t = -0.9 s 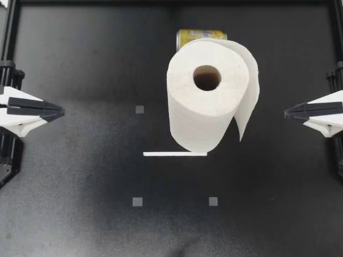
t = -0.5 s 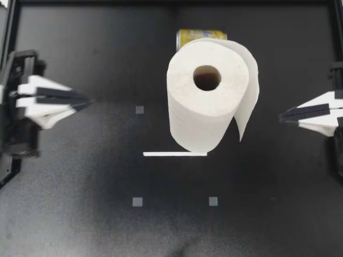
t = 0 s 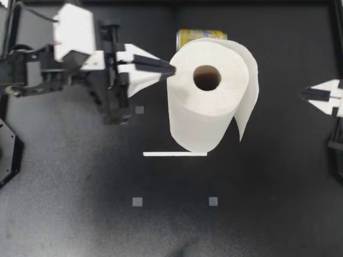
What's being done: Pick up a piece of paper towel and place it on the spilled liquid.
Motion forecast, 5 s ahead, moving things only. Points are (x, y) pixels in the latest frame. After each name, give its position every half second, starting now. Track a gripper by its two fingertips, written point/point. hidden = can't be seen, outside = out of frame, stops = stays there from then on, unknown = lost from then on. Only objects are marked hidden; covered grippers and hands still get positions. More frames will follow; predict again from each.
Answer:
white paper towel sheet: (245, 88) (245, 88) (245, 88) (249, 87) (249, 86) (247, 92) (257, 85) (279, 82) (290, 65) (274, 67) (258, 65)
left gripper: (176, 68)/(175, 72) (188, 69)/(187, 73) (193, 70)/(192, 73) (193, 70)/(192, 73) (195, 70)/(193, 74) (196, 71)/(195, 74) (195, 71)/(193, 74) (193, 71)/(192, 74) (193, 71)/(192, 75) (195, 73)/(194, 77) (196, 72)/(196, 77)
right gripper: (300, 95)/(300, 91) (277, 122)/(278, 118) (246, 126)/(267, 113) (245, 104)/(273, 91) (243, 87)/(265, 70) (252, 80)/(255, 78) (278, 85)/(280, 82) (314, 69)/(316, 66) (309, 45)/(312, 42) (284, 45)/(286, 42) (262, 41)/(264, 39)

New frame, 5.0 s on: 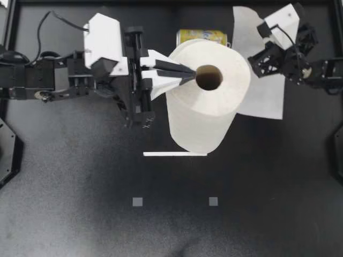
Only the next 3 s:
white paper towel sheet: (258, 65) (252, 51) (253, 58) (253, 61) stops
left gripper: (196, 72)/(196, 77) (175, 63)/(174, 67) (171, 63)/(170, 67) (171, 64)/(170, 68) (168, 68)/(167, 73) (164, 74)/(164, 79) (160, 80)/(160, 86)
right gripper: (262, 41)/(264, 39) (248, 29)/(250, 27) (244, 29)/(256, 21) (251, 25)/(264, 16) (258, 44)/(268, 36) (265, 70)/(270, 64) (272, 97)/(273, 91)

